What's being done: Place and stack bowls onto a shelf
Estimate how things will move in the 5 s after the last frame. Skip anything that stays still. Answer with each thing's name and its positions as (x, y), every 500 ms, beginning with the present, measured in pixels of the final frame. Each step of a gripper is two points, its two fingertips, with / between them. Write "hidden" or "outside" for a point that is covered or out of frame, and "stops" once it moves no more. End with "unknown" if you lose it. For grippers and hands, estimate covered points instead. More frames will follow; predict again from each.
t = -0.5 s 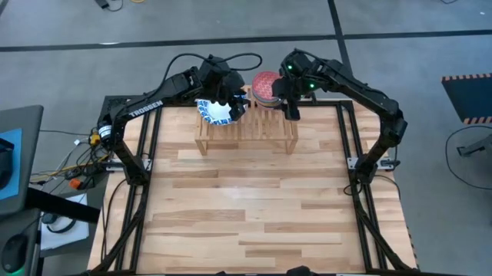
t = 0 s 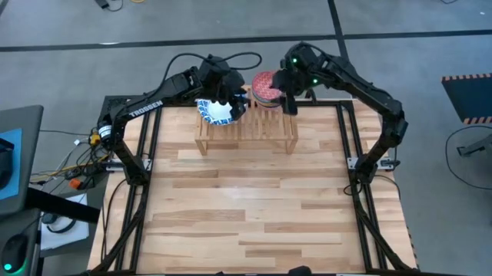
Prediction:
robot's left gripper: (247, 93)/(251, 100) (240, 83)/(243, 89) (235, 117)/(235, 118) (219, 151)/(219, 151) (210, 157)/(210, 157) (198, 153)/(198, 153) (190, 151)/(190, 151) (189, 159)/(189, 159) (191, 165)/(191, 165) (193, 171)/(193, 171) (193, 171)/(193, 171)
robot's right gripper: (270, 102)/(269, 89) (269, 89)/(269, 78) (282, 104)/(282, 103) (299, 124)/(299, 124) (307, 142)/(307, 142) (314, 147)/(314, 147) (317, 146)/(317, 146) (316, 150)/(316, 150) (309, 169)/(309, 169) (308, 164)/(307, 163) (308, 164)/(307, 163)

